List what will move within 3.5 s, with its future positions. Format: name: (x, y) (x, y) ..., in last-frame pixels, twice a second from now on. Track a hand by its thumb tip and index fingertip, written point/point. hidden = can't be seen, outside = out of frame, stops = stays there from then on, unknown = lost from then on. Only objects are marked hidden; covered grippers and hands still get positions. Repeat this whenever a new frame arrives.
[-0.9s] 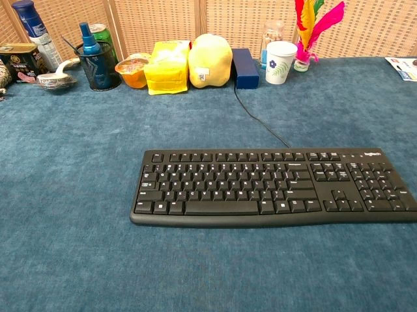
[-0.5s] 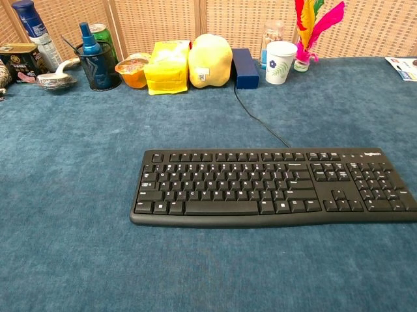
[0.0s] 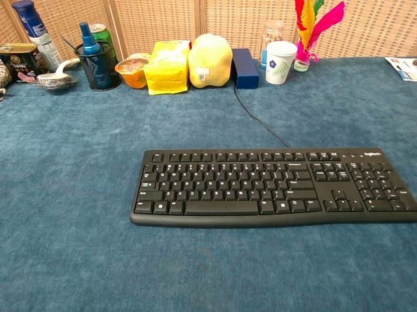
five-fingered robot hand: outside (416, 107)/(387, 111) (416, 147)/(391, 153) (416, 157)/(391, 163) (416, 159)/(388, 165) (416, 162)/(388, 168) (416, 153)/(393, 158) (416, 116)/(413, 120)

